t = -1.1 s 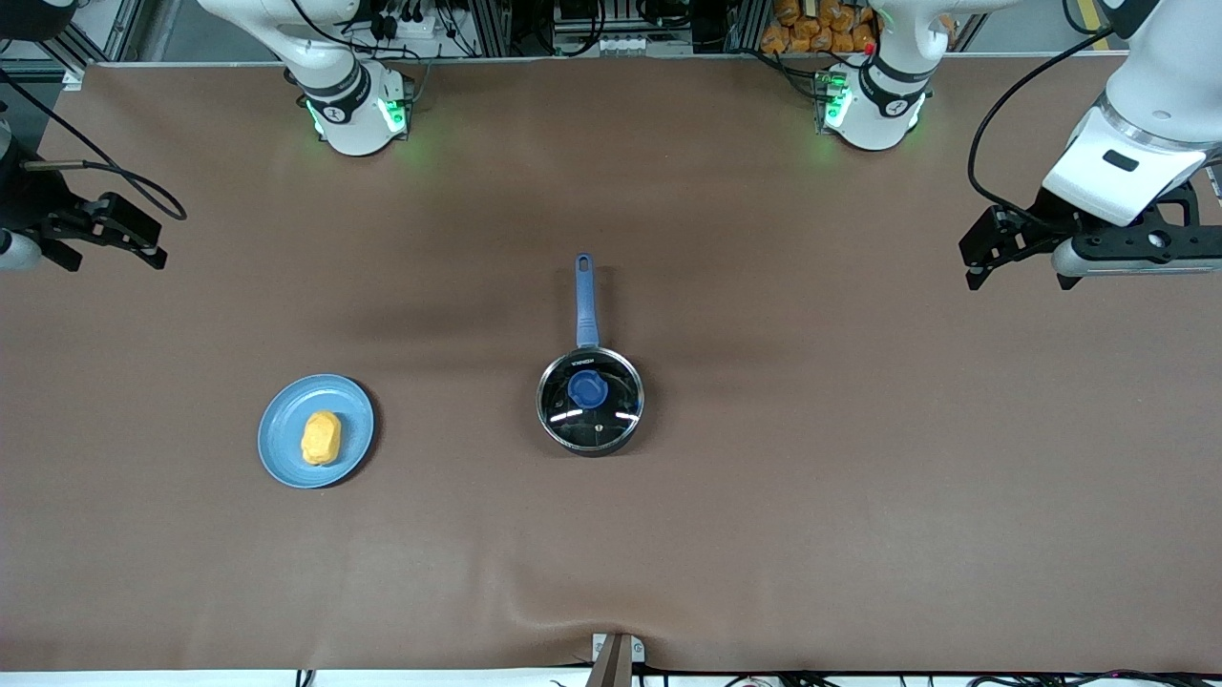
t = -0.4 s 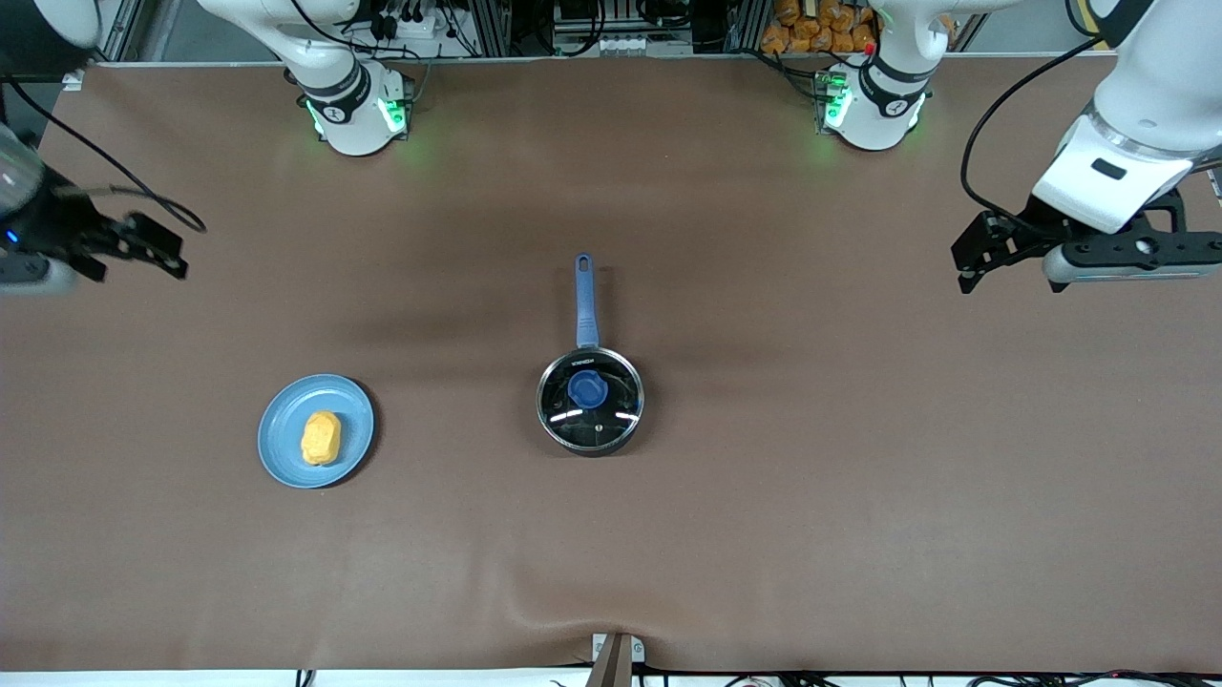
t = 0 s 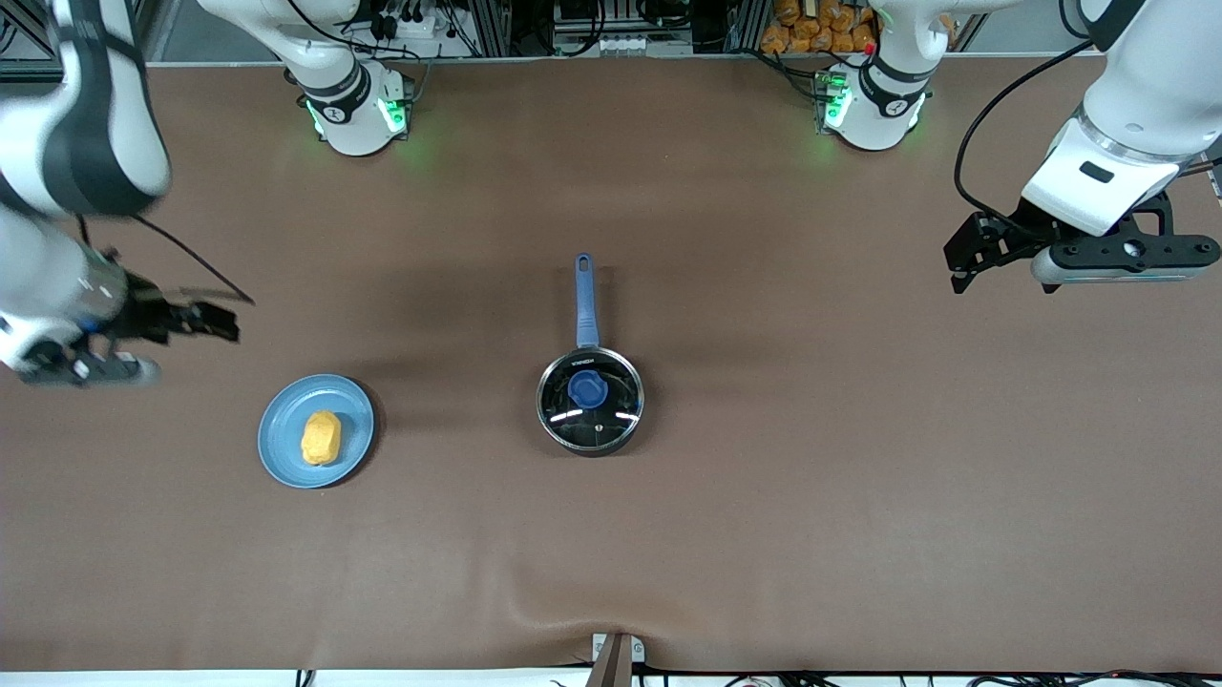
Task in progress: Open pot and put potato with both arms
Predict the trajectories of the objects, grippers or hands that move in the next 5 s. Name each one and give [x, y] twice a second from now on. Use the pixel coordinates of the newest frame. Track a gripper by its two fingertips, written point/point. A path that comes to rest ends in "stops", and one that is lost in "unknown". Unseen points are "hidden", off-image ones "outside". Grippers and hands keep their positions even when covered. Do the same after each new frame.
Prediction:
yellow potato: [321, 437] [321, 437] [321, 437] [321, 437] [321, 437] [324, 435] [333, 430] [352, 425] [361, 423] [382, 417] [407, 411]
robot's left gripper: [957, 289]/[1039, 288] [868, 278]/[947, 285] [680, 323]/[746, 324] [564, 348]/[622, 342] [566, 385]/[620, 376] [561, 388]/[614, 380] [566, 395]/[621, 388] [568, 393]/[623, 387] [550, 386]/[606, 383] [552, 392]/[607, 390] [561, 398]/[605, 399]
robot's right gripper: [172, 339]/[236, 337] [241, 418]/[293, 417] [282, 444]/[330, 445] [295, 450]/[340, 452] [306, 453]/[333, 453] [298, 453]/[326, 453] [315, 446]/[343, 448] [337, 440]/[365, 443] [345, 439]/[373, 442] [364, 434]/[391, 438] [390, 425]/[418, 431]

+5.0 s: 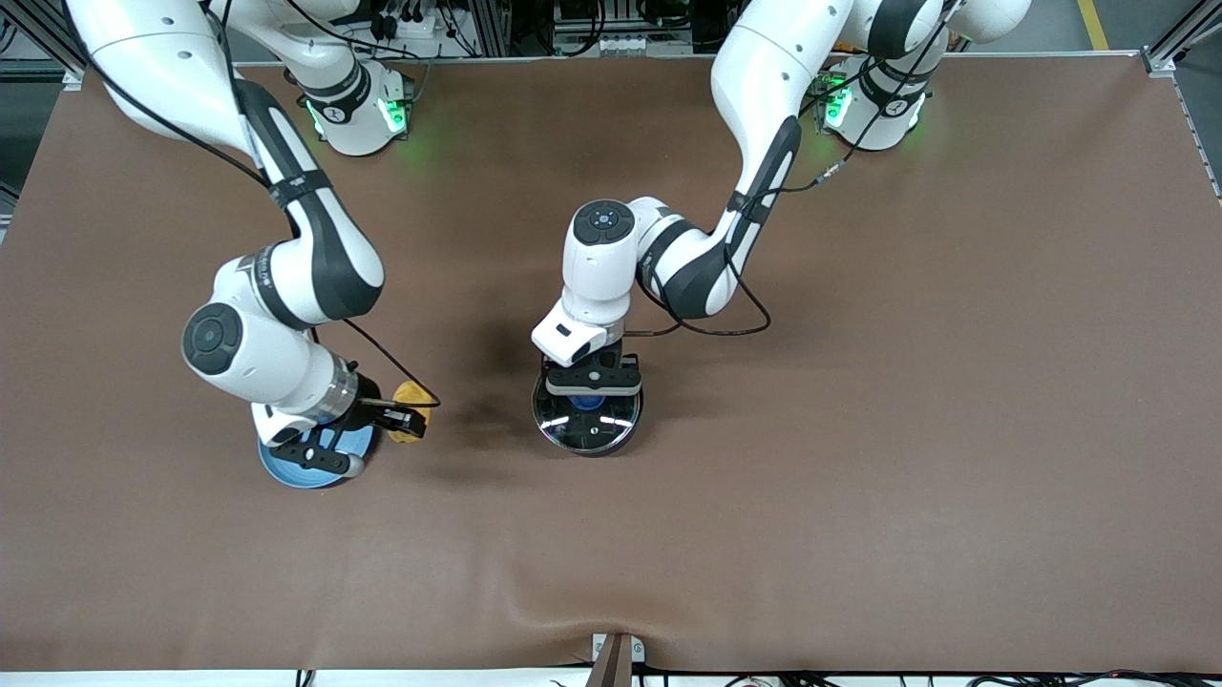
yellow potato: [409, 410] [458, 400] [507, 390] [556, 380] [577, 391] [598, 403] stops
glass lid with blue knob: [586, 399] [646, 403] [705, 406] [765, 410] [802, 404] [839, 398] stops
robot's left gripper: [561, 398]/[603, 399] [573, 402]/[603, 402] [639, 396]/[668, 397] [753, 406]/[782, 411] [817, 401]/[843, 407] [829, 394]/[854, 401] [833, 399]/[855, 407] [821, 402]/[870, 420] [831, 387]/[887, 411] [885, 342]/[954, 360] [933, 286]/[1011, 297]
robot's right gripper: [392, 425]/[420, 431] [418, 417]/[444, 424] [459, 411]/[484, 419] [540, 398]/[569, 398] [577, 407]/[607, 402] [588, 418]/[616, 411] [585, 422]/[621, 414] [573, 425]/[623, 414] [484, 393]/[544, 389] [285, 374]/[350, 384] [144, 340]/[213, 346]

